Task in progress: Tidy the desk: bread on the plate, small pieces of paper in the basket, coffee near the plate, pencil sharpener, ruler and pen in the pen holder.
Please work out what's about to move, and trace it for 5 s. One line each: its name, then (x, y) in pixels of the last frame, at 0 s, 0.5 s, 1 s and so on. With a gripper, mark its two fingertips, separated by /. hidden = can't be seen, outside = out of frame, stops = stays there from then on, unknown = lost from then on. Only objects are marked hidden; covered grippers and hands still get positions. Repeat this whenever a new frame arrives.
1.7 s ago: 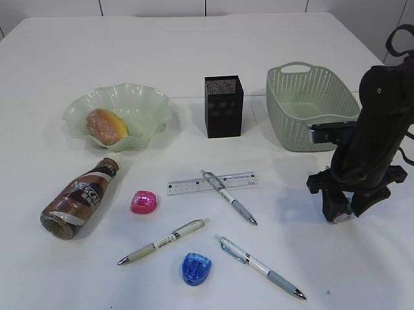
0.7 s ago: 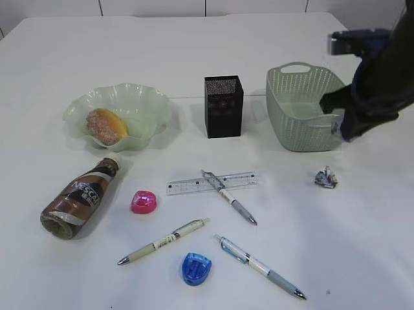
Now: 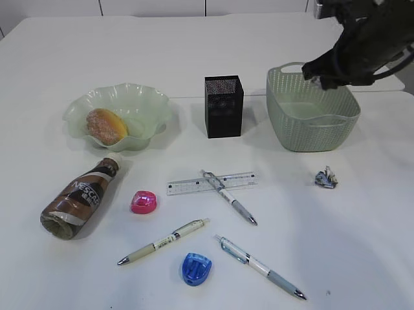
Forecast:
robot's right gripper: (325, 85)/(330, 84) (317, 89)/(321, 88) (314, 86)/(339, 81) (315, 93)/(345, 88) (343, 106)/(375, 101) (336, 124)/(368, 122) (323, 145)/(352, 143) (317, 156)/(345, 154) (313, 172)/(340, 170) (310, 180)/(336, 178) (310, 177)/(336, 174)

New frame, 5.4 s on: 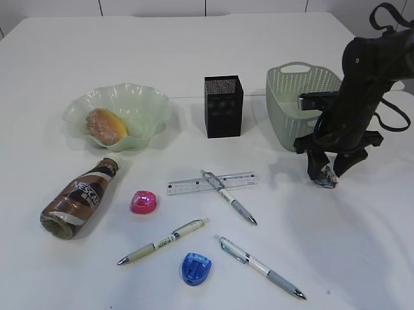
crumpled blue-grey paper scrap: (326, 178) (327, 180) (327, 183) (332, 170) (338, 156) (333, 103) (320, 85) (303, 104) (294, 115) stops
robot's left gripper: outside outside outside outside outside outside outside outside outside outside outside/(1, 163)
robot's right gripper: (311, 177)/(335, 174) (314, 177)/(332, 175) (326, 176)/(329, 176) (329, 182)/(330, 181) (337, 151)/(338, 151) (336, 100)/(337, 100) (323, 76)/(323, 76) (310, 82)/(323, 79) (312, 83)/(335, 78) (339, 62)/(366, 56) (350, 31)/(378, 27)

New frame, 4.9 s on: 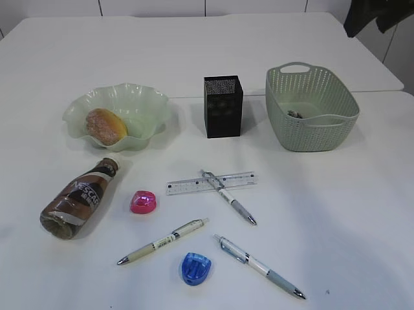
robot's left gripper: outside (13, 138)/(45, 152) (55, 125)/(85, 136) (76, 149)/(103, 160) (92, 157)/(116, 167) (93, 171)/(116, 181) (96, 170)/(119, 181) (99, 176)/(121, 186) (105, 179)/(116, 183) stops
robot's right gripper: (346, 33)/(375, 29) (360, 93)/(389, 88) (371, 118)/(400, 113) (374, 113)/(404, 107) stops

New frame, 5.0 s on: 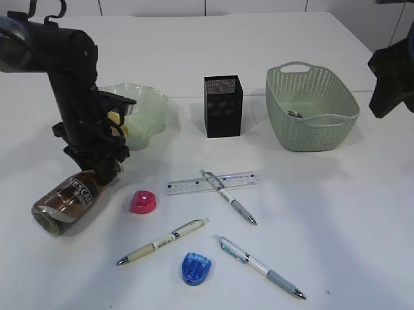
brown Nescafe coffee bottle: (76, 196) (74, 165) (69, 134) (68, 102) (60, 110) (59, 123) (55, 116) (54, 111) (57, 124) (64, 132) (68, 137)
robot's left gripper: (104, 176)/(114, 181) (104, 143)/(115, 147) (100, 107)/(113, 110) (96, 68)/(109, 71) (83, 87)/(98, 90) (77, 101)/(91, 105) (53, 90)/(68, 90) (55, 91)/(70, 91) (54, 104)/(69, 103) (63, 111)/(78, 110) (68, 118)/(82, 117)
robot's right gripper: (375, 112)/(405, 106) (375, 112)/(405, 106) (375, 112)/(405, 106) (373, 112)/(404, 106) (371, 112)/(401, 107) (368, 111)/(398, 107) (366, 111)/(396, 107) (364, 111)/(393, 107) stops

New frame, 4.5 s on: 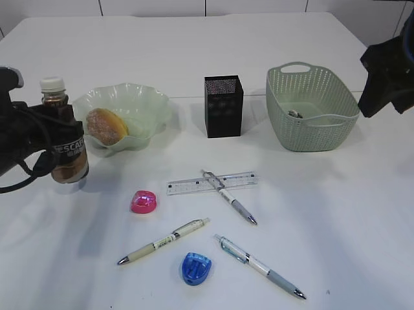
brown Nescafe coffee bottle: (65, 132) (68, 137) (72, 141) (74, 143) (76, 147) (76, 146) (76, 145) (77, 145) (79, 147) stops
robot's left gripper: (63, 111)/(78, 111) (68, 117)/(82, 117) (73, 125)/(87, 125) (72, 122)/(87, 122) (74, 126)/(88, 126) (75, 126)/(89, 127) (75, 124)/(89, 124) (74, 124)/(91, 124) (76, 126)/(93, 126) (76, 126)/(95, 127) (74, 122)/(96, 123)

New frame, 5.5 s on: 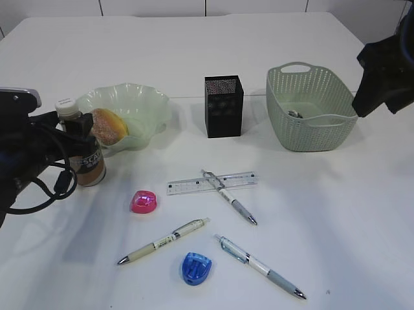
robot's left gripper: (70, 118)/(98, 120) (63, 99)/(93, 100) (47, 59)/(79, 60) (28, 52)/(62, 56) (5, 130)/(39, 137) outside/(32, 187) outside outside outside outside outside
robot's right gripper: (357, 111)/(385, 107) (356, 111)/(385, 107) (355, 110)/(384, 107) (355, 110)/(384, 107) (355, 111)/(384, 107) (340, 110)/(365, 105) (260, 150)/(278, 137) (187, 175)/(203, 156) (161, 200)/(168, 177) (138, 185)/(147, 164) (139, 198)/(150, 175)

